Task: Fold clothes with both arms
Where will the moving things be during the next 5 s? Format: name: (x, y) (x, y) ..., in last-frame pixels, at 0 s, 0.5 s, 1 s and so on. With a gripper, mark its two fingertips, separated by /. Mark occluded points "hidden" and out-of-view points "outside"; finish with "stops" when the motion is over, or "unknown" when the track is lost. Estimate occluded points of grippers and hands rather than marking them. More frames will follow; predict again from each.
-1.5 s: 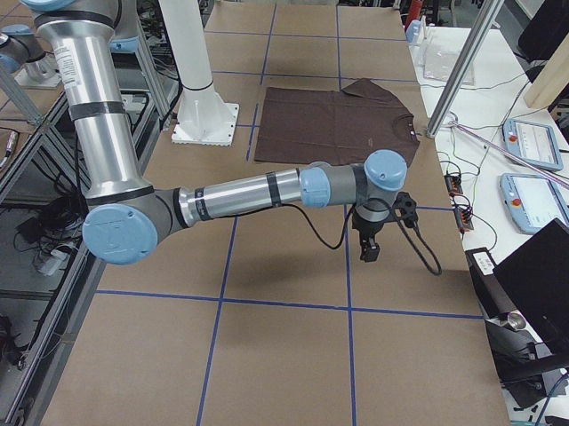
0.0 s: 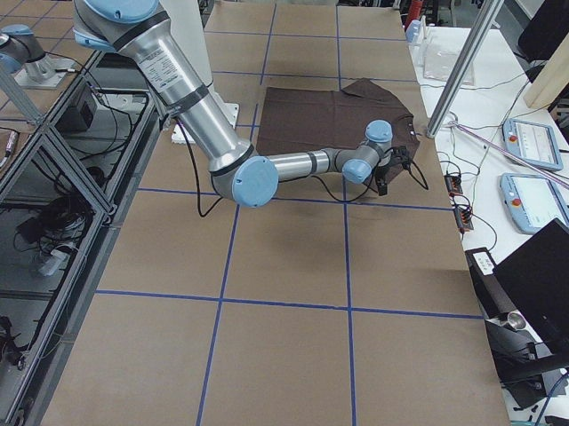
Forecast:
robot's left gripper: outside/(349, 1) outside/(350, 1) outside/(350, 1) outside/(350, 1) outside/(350, 0) outside/(350, 1) outside/(351, 1) outside/(351, 1) (359, 3)/(355, 10) (360, 35)/(360, 42) (367, 58)/(368, 65)
robot's right gripper: (376, 176)/(381, 194) (374, 180)/(378, 197) (375, 183)/(378, 194) (380, 180)/(380, 180) (382, 149)/(382, 149) (375, 136)/(375, 137) (378, 131)/(378, 131) (377, 126)/(379, 134) (369, 119)/(373, 135) (354, 123)/(357, 141) (346, 127)/(351, 146)

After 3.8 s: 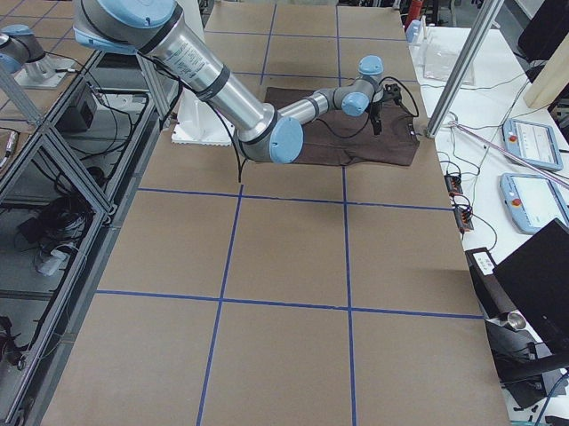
robot's left gripper: outside/(353, 4) (359, 23)/(358, 30) (365, 51)/(366, 58) (368, 67)/(369, 75) (366, 73)/(368, 82) (366, 73)/(368, 82) (367, 76)/(369, 82) (369, 79)/(369, 80) (372, 81)/(372, 81) (374, 97)/(374, 97) (375, 106)/(375, 106)
robot's right gripper: (373, 120)/(377, 133) (359, 121)/(362, 138) (348, 126)/(352, 145) (344, 128)/(349, 147) stops

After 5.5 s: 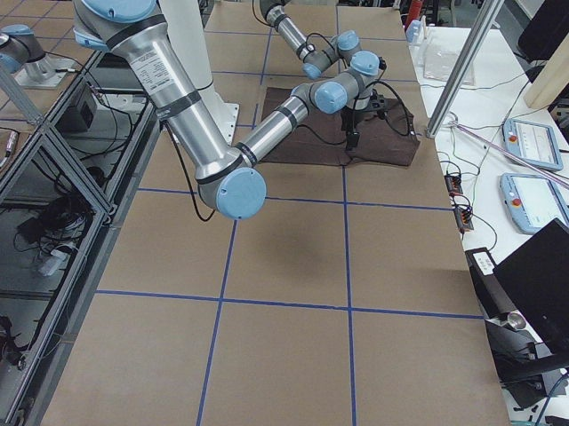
robot's left gripper: (374, 107)/(377, 108) (351, 90)/(356, 96) (326, 60)/(328, 67) (319, 52)/(320, 59) (318, 51)/(320, 57) (318, 51)/(319, 57) (318, 51)/(319, 57) (318, 51)/(319, 58) (318, 52)/(319, 58) (318, 52)/(319, 59) (307, 54)/(310, 60)
robot's right gripper: (344, 131)/(348, 150) (334, 134)/(337, 152) (294, 142)/(290, 160) (260, 142)/(254, 158) (257, 147)/(251, 163) (262, 151)/(256, 167) (261, 152)/(255, 166) (260, 152)/(254, 165) (257, 157)/(256, 161) (258, 158)/(257, 159) (262, 155)/(262, 155)

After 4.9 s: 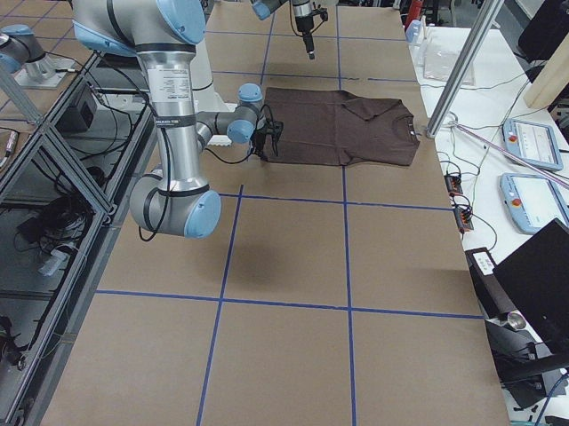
dark brown T-shirt: (338, 128) (338, 128) (338, 128) (338, 128) (338, 128) (338, 128) (338, 128) (338, 128) (335, 126) (330, 127) (324, 128)
robot's left gripper: (309, 53)/(312, 60) (290, 62)/(295, 68) (277, 77)/(283, 84) (270, 83)/(276, 90) (269, 83)/(274, 91) (269, 85)/(273, 91) (270, 88)/(272, 90) (271, 89)/(271, 89) (269, 84)/(269, 84) (249, 73)/(250, 73) (244, 68)/(244, 68)
robot's right gripper: (261, 156)/(261, 156) (263, 153)/(263, 153) (264, 151)/(264, 151) (265, 149)/(265, 149) (265, 149)/(265, 149) (265, 149)/(265, 149) (266, 148)/(265, 149) (266, 148)/(265, 149) (263, 142)/(263, 143) (243, 132)/(243, 133) (235, 134)/(235, 135)

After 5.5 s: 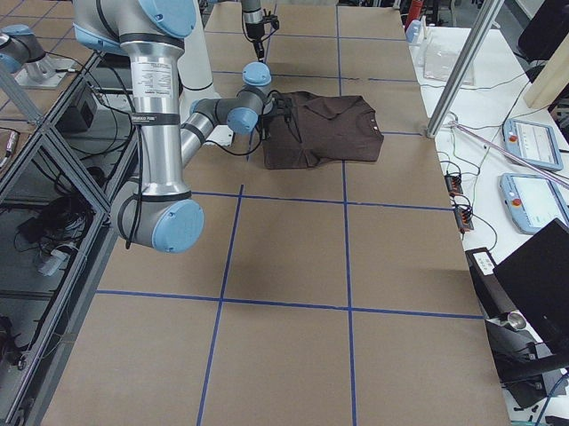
dark brown T-shirt: (318, 130) (327, 129) (334, 128) (340, 127) stops
robot's left gripper: (264, 65)/(264, 65) (303, 63)/(303, 63) (329, 66)/(329, 66) (348, 73)/(348, 73) (358, 77)/(358, 77) (360, 78)/(360, 78) (359, 77)/(362, 80) (356, 73)/(363, 80) (353, 68)/(361, 76) stops
robot's right gripper: (269, 138)/(269, 139) (322, 139)/(322, 139) (357, 143)/(357, 143) (376, 145)/(376, 145) (378, 150)/(378, 150) (379, 148)/(379, 149) (378, 146)/(378, 148) (369, 141)/(369, 157) (333, 146)/(332, 164) (320, 149)/(319, 166) (319, 154)/(318, 167)

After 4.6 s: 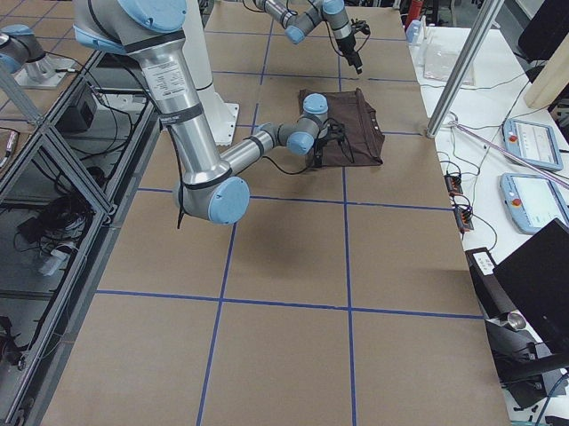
dark brown T-shirt: (340, 128) (340, 128) (340, 128) (321, 136) (296, 147) (287, 151) stops
robot's left gripper: (352, 66)/(360, 73) (352, 65)/(360, 72) (352, 65)/(360, 72) (352, 63)/(359, 71) (348, 62)/(355, 69) (330, 69)/(337, 76) (289, 96)/(297, 102) (284, 103)/(292, 109) (288, 104)/(295, 110) (292, 107)/(293, 108) (298, 104)/(299, 104)
robot's right gripper: (319, 150)/(319, 167) (318, 156)/(318, 166) (316, 160)/(316, 160) (283, 162)/(283, 162) (235, 159)/(235, 159) (243, 141)/(241, 153) (279, 114)/(275, 135) (286, 110)/(282, 132) stops

